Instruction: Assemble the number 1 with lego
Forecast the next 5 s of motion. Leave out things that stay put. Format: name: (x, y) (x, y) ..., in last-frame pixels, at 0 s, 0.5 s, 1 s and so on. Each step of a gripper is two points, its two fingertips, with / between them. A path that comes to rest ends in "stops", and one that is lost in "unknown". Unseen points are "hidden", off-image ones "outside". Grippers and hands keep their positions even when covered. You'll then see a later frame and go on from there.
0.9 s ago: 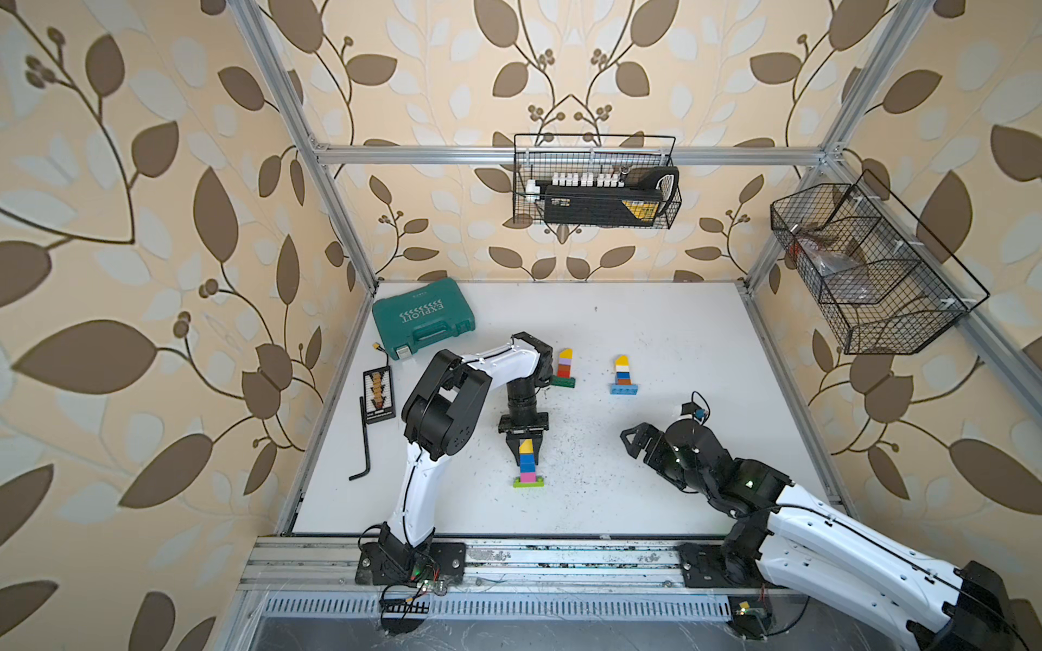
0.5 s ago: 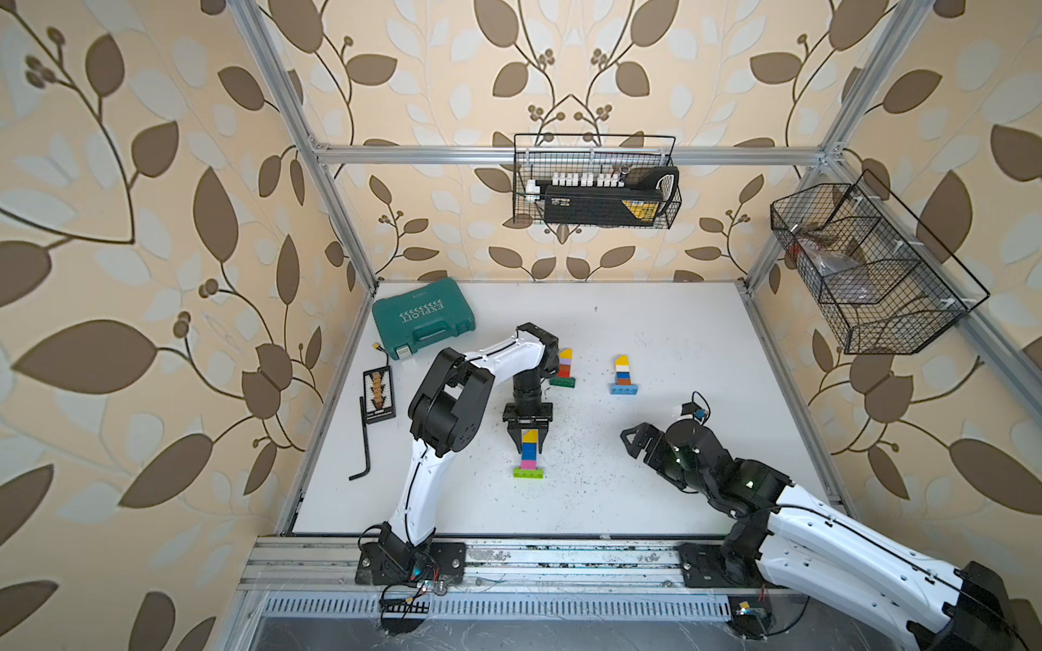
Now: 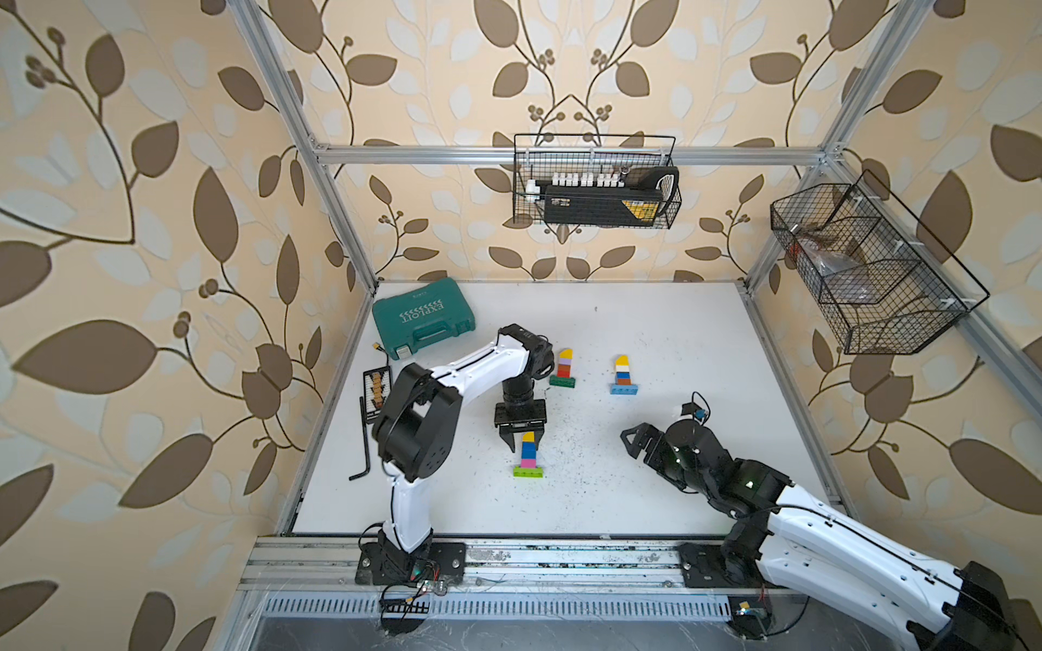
lego stack with lime green base: (529, 456) hidden hidden hidden hidden (511, 399) stops
left gripper: (513, 452)/(536, 451) (518, 495)/(541, 492) (512, 467)/(532, 466) (499, 443)/(516, 444) (491, 430)/(506, 431) (486, 420)/(496, 409) (461, 394)/(467, 375) (399, 361)/(433, 366) (403, 375)/(432, 377) (414, 382)/(441, 382) (428, 386)/(454, 384)
right gripper: (630, 454)/(622, 435) (630, 456)/(620, 436) (629, 456)/(620, 437) (628, 458)/(620, 440) (627, 458)/(619, 440) (636, 437)/(635, 414) (665, 399)/(687, 382) (708, 381)/(762, 395) (691, 370)/(742, 379) (683, 366)/(728, 371) (677, 366)/(716, 371)

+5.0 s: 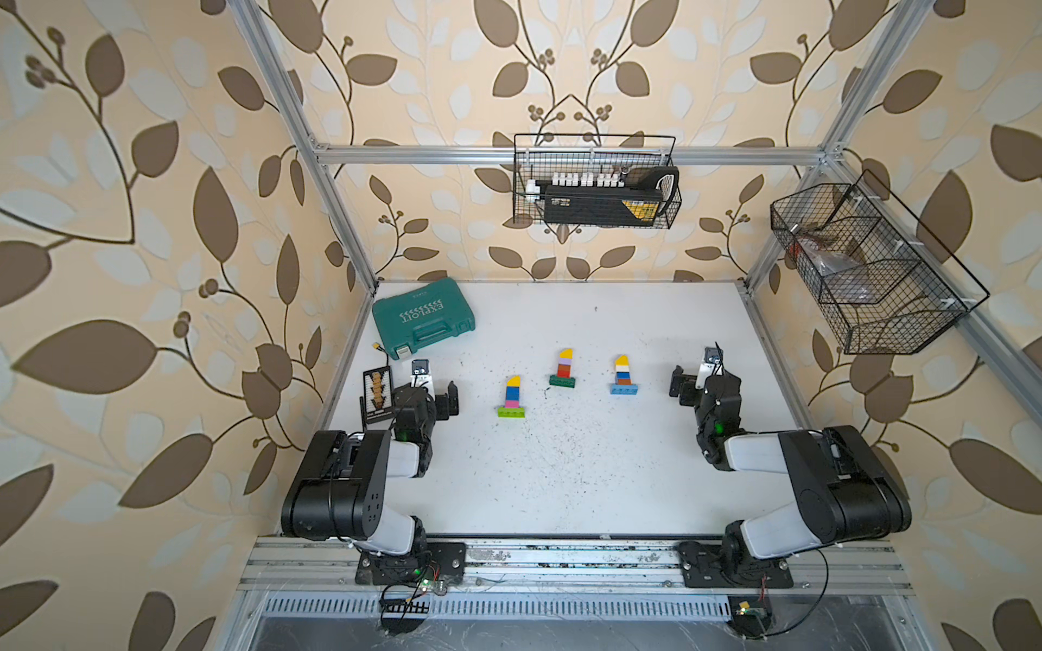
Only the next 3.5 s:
left gripper: (428, 386)/(454, 384) (418, 378)/(445, 378) (404, 371)/(430, 368) (408, 374)/(434, 372) (411, 378)/(439, 375) stops

